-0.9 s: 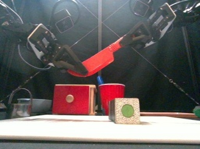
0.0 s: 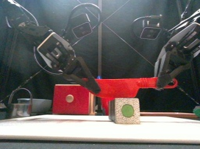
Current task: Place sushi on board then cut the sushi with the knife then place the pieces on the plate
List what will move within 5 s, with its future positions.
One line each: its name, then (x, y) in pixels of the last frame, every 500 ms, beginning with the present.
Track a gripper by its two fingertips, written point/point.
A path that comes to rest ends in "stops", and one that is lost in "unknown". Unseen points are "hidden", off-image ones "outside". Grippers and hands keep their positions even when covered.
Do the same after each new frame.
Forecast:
red plastic knife: (127, 87) (129, 92) (126, 95) (125, 94) (128, 91) (131, 89) (132, 87) (131, 87) (132, 106) (133, 97) (133, 86)
speckled toy sushi piece: (119, 110) (120, 110) (117, 110) (115, 110) (115, 110) (115, 110) (115, 110) (115, 110) hidden hidden (115, 110)
left gripper: (98, 92)/(97, 90) (101, 100)/(99, 98) (100, 103)/(98, 101) (98, 101)/(97, 99) (99, 97)/(98, 95) (100, 94)/(99, 92) (102, 93)/(100, 91) (102, 94)/(100, 91) (101, 115)/(99, 113) (101, 106)/(99, 103) (101, 95)/(99, 93)
right gripper: (159, 88)/(156, 86) (160, 92)/(157, 90) (155, 95)/(152, 93) (155, 96)/(151, 94) (160, 94)/(156, 92) (165, 92)/(160, 91) (167, 90)/(162, 88) (165, 89)/(160, 87) (168, 109)/(162, 106) (169, 98)/(164, 96) (171, 87)/(165, 85)

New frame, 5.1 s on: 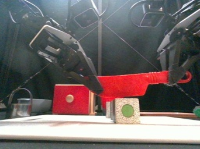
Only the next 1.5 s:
red plastic knife: (133, 84) (135, 85) (137, 86) (135, 88)
right gripper: (171, 84)/(165, 82) (174, 87)/(167, 86) (177, 91)/(170, 89) (173, 91)/(166, 89)

